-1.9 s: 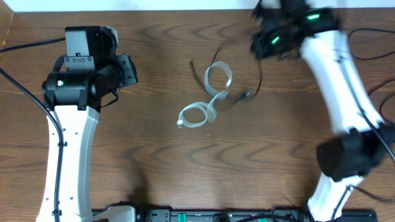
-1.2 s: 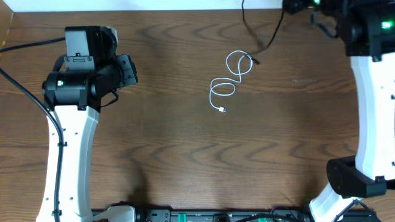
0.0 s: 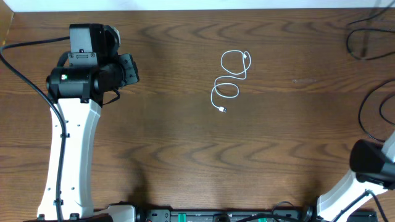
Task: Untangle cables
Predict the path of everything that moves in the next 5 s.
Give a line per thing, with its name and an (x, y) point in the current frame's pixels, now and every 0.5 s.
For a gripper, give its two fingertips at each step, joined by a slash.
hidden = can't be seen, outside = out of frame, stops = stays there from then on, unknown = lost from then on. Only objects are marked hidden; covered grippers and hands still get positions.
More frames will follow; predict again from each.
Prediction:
white USB cable: (231, 80) (231, 80) (231, 80) (231, 80) (231, 80) (229, 81) (227, 83) (226, 84) (226, 85) (232, 85) (244, 67)
black USB cable: (374, 18) hidden (372, 85) stops
robot's right gripper: outside outside (389, 13)/outside (300, 24)/(327, 25) (244, 60)/(265, 51) (230, 75)/(246, 64) (215, 93)/(228, 78) (219, 108)/(231, 91) (220, 105)/(230, 92) (228, 96)/(228, 96) (240, 74)/(240, 74)

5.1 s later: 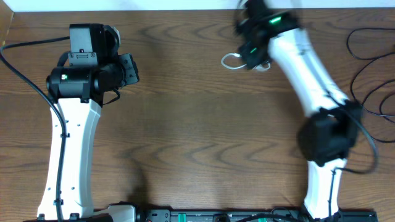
white USB cable: (247, 62) (301, 56) (353, 79) (365, 87) stops
robot's left gripper: (125, 70)/(135, 68) (125, 70)/(135, 67) (125, 70)/(135, 67) (116, 72)/(144, 65) stops
robot's right gripper: (258, 53)/(258, 53) (393, 21)/(393, 21) outside (365, 42)/outside (343, 26)/(386, 26) (344, 50)/(387, 57) (346, 51)/(390, 59) (325, 45)/(370, 41) (310, 99)/(352, 94) (301, 118)/(339, 114) (290, 124)/(326, 118)

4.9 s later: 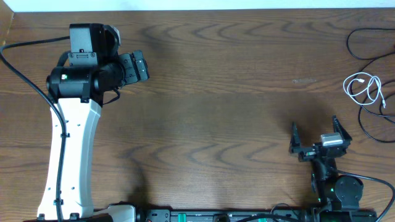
robot's left gripper: (115, 72)/(145, 65) (115, 72)/(145, 65) (115, 72)/(145, 65) (112, 73)/(143, 65) (102, 78)/(136, 73) (109, 113)/(140, 111) (110, 121)/(142, 119) (114, 126)/(144, 124) stops
robot's right gripper: (293, 123)/(330, 117) (283, 129)/(317, 120) stops

